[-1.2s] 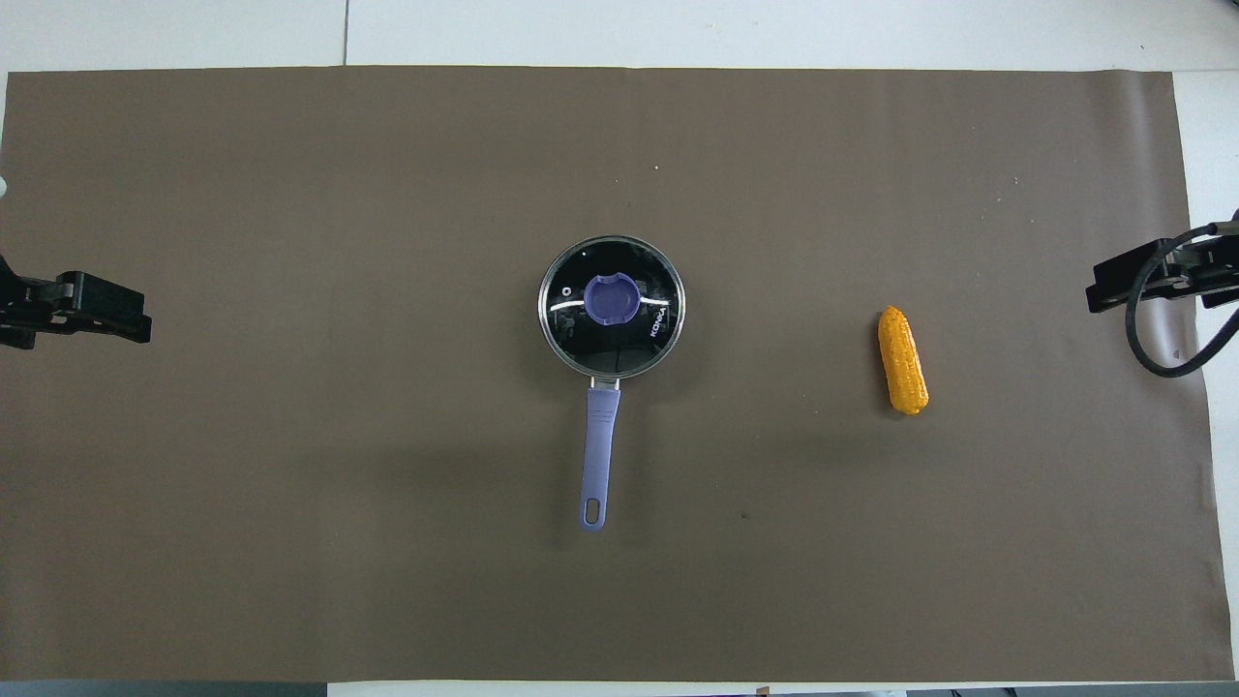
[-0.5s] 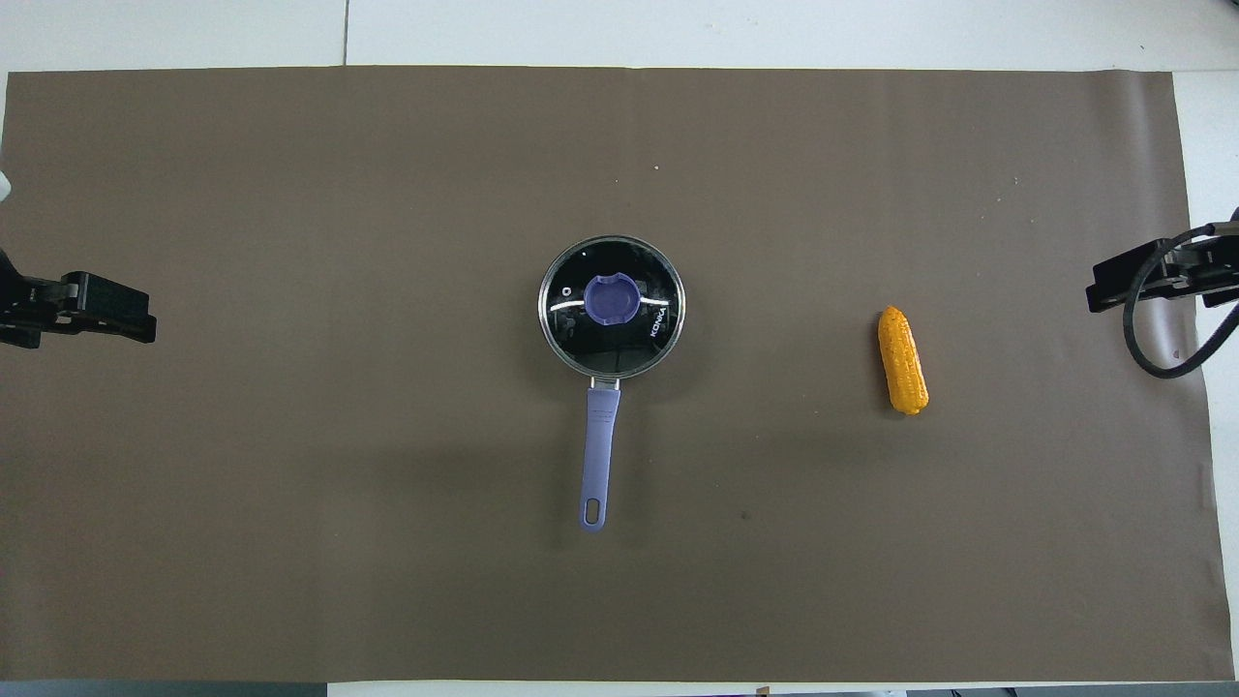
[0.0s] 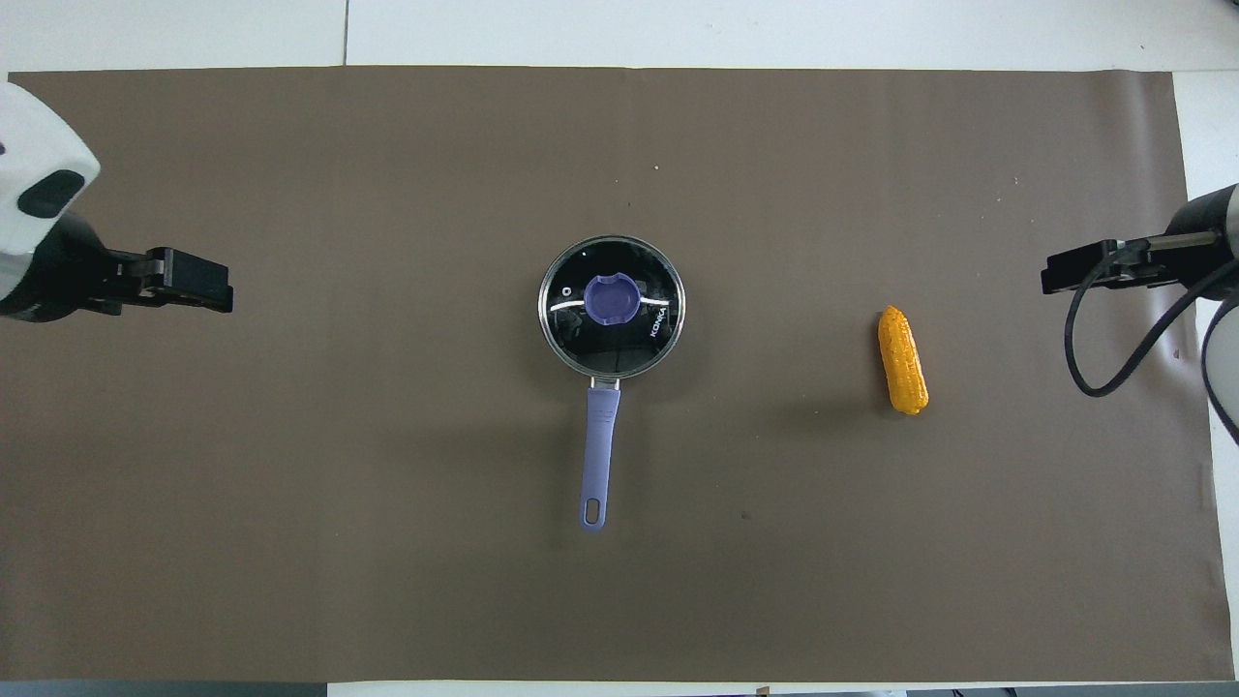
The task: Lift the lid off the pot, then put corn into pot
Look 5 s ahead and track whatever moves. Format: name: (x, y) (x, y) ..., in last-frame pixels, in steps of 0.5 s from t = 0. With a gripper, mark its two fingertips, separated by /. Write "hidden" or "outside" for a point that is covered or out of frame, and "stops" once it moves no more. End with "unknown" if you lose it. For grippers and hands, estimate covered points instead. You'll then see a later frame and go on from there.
glass lid with purple knob: (612, 306) (612, 306) (612, 306) (612, 306) (612, 306) (612, 306) (612, 306) (612, 306) (577, 298) (327, 252) (223, 297)
yellow corn cob: (902, 360) (902, 360) (902, 360) (902, 360) (899, 351) (896, 341) (879, 323) (863, 315) (837, 310) (703, 288) hidden
robot's left gripper: (216, 297)/(110, 301) (488, 269)/(398, 280) (626, 268)/(546, 276) (631, 270)/(553, 275) (634, 277)/(557, 281) (647, 289)/(571, 291) (646, 292)/(571, 294) (636, 295)/(583, 296) (588, 267)/(527, 275) (277, 229)/(213, 236) (225, 297)/(173, 299)
robot's right gripper: (1151, 274)/(1053, 280) (987, 309)/(907, 313) (951, 348)/(881, 350) (923, 363)/(859, 365) (897, 371)/(868, 372) (902, 348)/(873, 350) (877, 326)/(847, 331) (871, 324)/(840, 329) (848, 310)/(817, 314) (649, 314)/(619, 316) (620, 322)/(592, 325)

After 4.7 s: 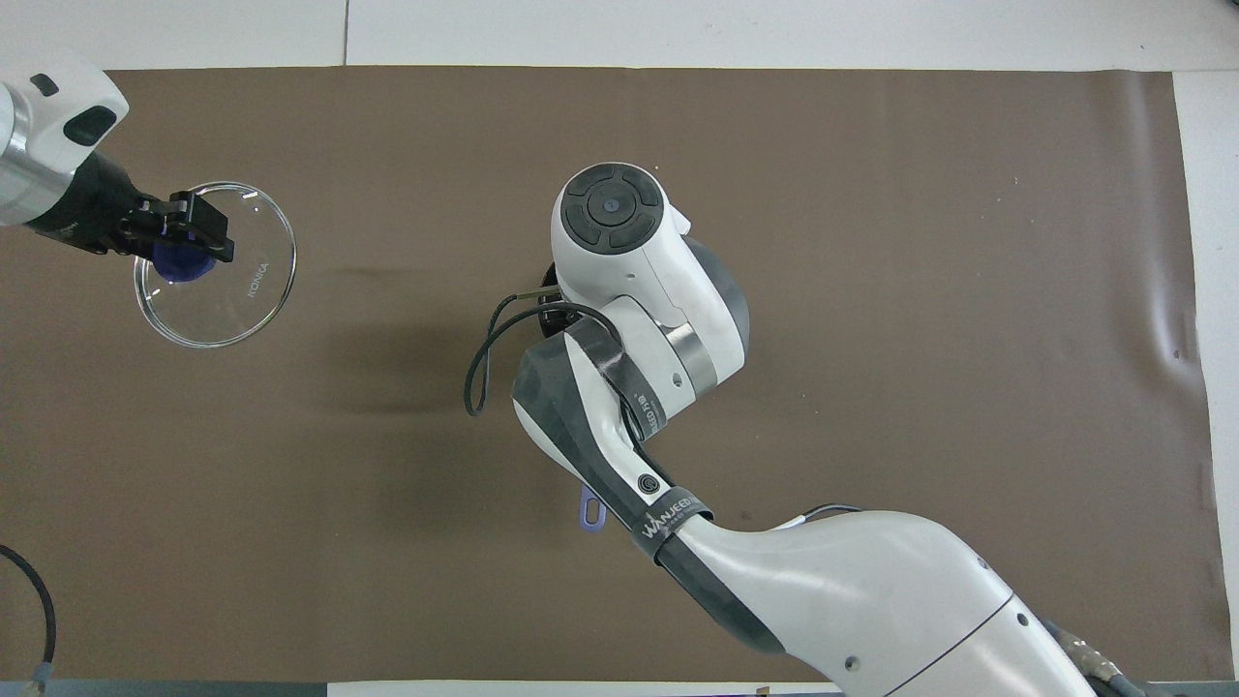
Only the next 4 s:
glass lid with purple knob: (215, 265) (228, 321) (248, 345) stops
robot's left gripper: (220, 249)/(161, 253) (233, 312)/(183, 313) (249, 335)/(201, 335) (253, 334)/(204, 333) (251, 309)/(179, 307) (192, 286)/(103, 287) (164, 340)/(68, 342) (180, 339)/(82, 337) (163, 336)/(62, 334)
robot's right gripper: (617, 319)/(587, 322) (630, 325)/(591, 328) (759, 273)/(679, 274) (1098, 267)/(993, 266) (1171, 312)/(1064, 314) (1185, 319)/(1079, 317) (1199, 319)/(1093, 316) stops

